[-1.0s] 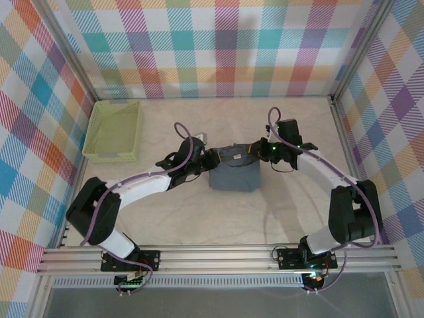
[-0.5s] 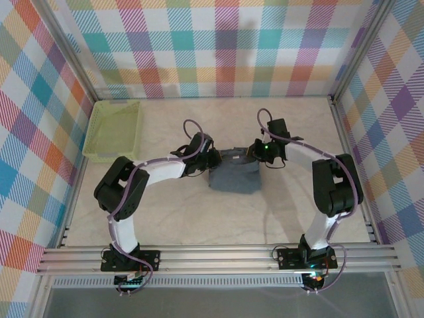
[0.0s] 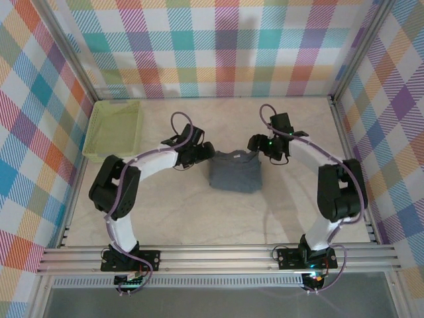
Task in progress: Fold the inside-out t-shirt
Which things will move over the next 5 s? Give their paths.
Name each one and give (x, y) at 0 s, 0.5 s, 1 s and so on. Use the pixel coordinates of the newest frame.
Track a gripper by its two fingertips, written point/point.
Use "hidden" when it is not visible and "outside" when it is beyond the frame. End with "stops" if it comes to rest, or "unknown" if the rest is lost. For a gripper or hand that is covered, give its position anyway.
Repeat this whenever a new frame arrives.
gray-blue t-shirt: (235, 172) (235, 172) (235, 172) (235, 172) (246, 160) (253, 145) (260, 130) (266, 118) stops
robot's left gripper: (193, 160)/(209, 152) (204, 163)/(222, 159) (207, 179)/(218, 176) (187, 166)/(203, 161) (154, 168)/(176, 160) (152, 168)/(174, 162) (147, 165)/(171, 160) (130, 167)/(155, 164) (140, 160)/(163, 161) (138, 159)/(160, 159) (138, 158)/(160, 158)
robot's right gripper: (252, 147)/(267, 153) (245, 155)/(260, 158) (245, 177)/(259, 181) (231, 164)/(253, 165) (240, 159)/(260, 160) (252, 123)/(271, 122) (260, 118)/(280, 116) (279, 140)/(303, 140) (278, 159)/(301, 159) (281, 151)/(303, 151) (281, 151)/(303, 152)

